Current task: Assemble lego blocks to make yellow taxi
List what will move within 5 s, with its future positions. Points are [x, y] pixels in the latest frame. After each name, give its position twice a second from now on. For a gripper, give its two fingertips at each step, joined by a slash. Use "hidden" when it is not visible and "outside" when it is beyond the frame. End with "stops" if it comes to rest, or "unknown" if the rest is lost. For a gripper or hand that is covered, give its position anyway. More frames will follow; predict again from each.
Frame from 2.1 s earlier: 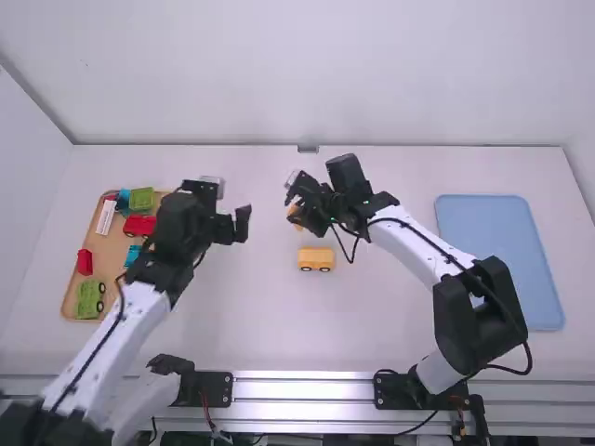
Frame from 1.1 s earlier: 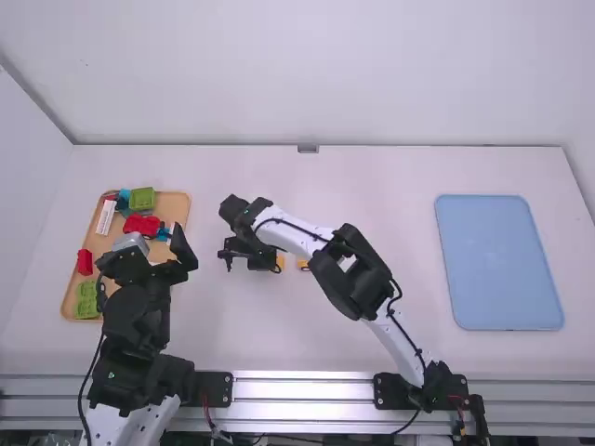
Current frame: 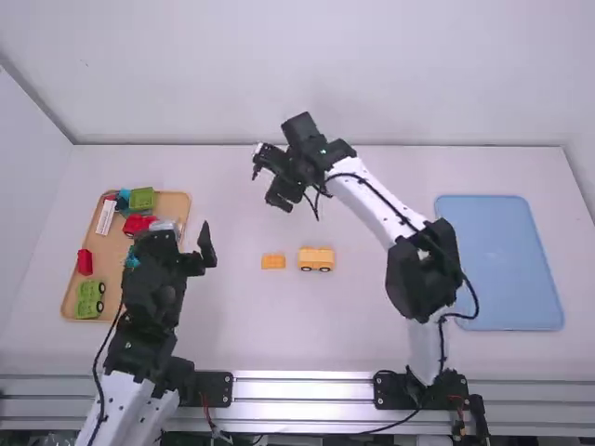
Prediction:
yellow lego block: [273, 262] [273, 262] [273, 262] [273, 262] [273, 262] [273, 257] [290, 250] [301, 248] [306, 250] [309, 255] [309, 256]
robot's left gripper: [162, 227]/[207, 224] [240, 207]/[266, 238] [272, 239]/[275, 274] [274, 248]/[274, 275] [274, 255]/[274, 271] [273, 256]/[273, 266] [288, 243]/[288, 253] [302, 243]/[303, 254] [305, 244]/[305, 254] [310, 249]/[310, 259] [309, 252]/[309, 261]
robot's right gripper: [269, 202]/[284, 169] [322, 226]/[343, 192] [340, 249]/[352, 213] [338, 252]/[347, 214] [338, 252]/[347, 215] [339, 250]/[350, 214] [323, 271]/[328, 234] [316, 272]/[319, 238] [316, 268]/[317, 248] stops

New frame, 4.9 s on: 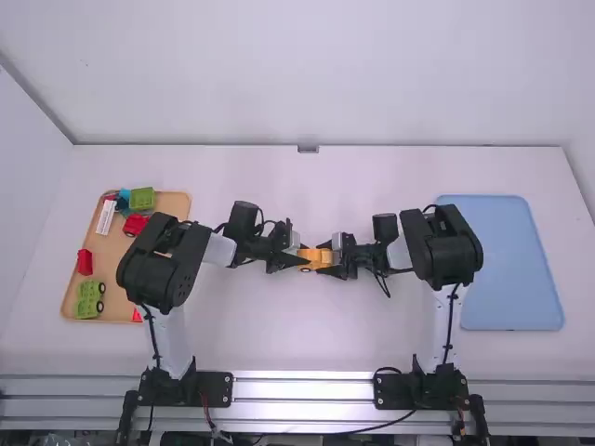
yellow lego block: [309, 256] [308, 256] [307, 257] [309, 258] [308, 257] [336, 246] [384, 228] [464, 219] [477, 229] [478, 234] [480, 236]
yellow lego car base: [315, 260] [311, 262] [309, 263] [311, 263] [310, 262] [338, 252] [387, 235] [462, 225] [474, 235] [473, 239] [475, 241]
robot's left gripper: [309, 251]/[309, 260] [309, 252]/[309, 262] [307, 255]/[307, 264] [310, 255]/[311, 265] [310, 253]/[311, 268] [276, 214]/[282, 248] [245, 207]/[265, 234] [242, 205]/[264, 230] [233, 206]/[261, 224] [219, 196]/[257, 214] [201, 213]/[238, 225]
robot's right gripper: [317, 269]/[317, 249] [310, 272]/[310, 252] [310, 272]/[310, 252] [311, 271]/[311, 252] [310, 271]/[310, 251] [311, 269]/[311, 249] [376, 244]/[389, 230] [471, 225]/[495, 221] [460, 239]/[495, 241] [444, 226]/[486, 221] [407, 214]/[444, 201]

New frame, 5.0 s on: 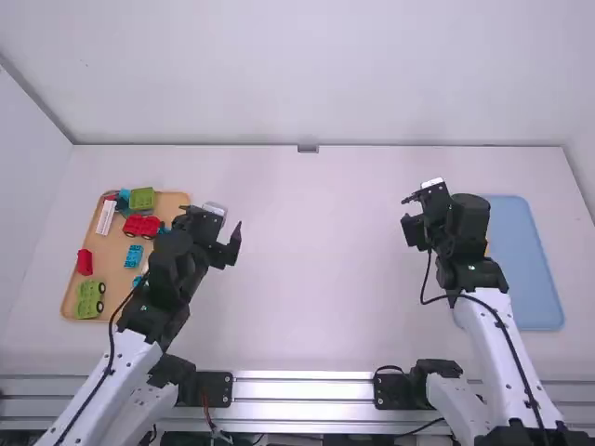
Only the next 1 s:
robot's left gripper: [201, 213]/[238, 225] [181, 246]/[204, 247] [190, 259]/[200, 259]
robot's right gripper: [407, 214]/[444, 201] [414, 224]/[440, 221] [415, 259]/[425, 259]

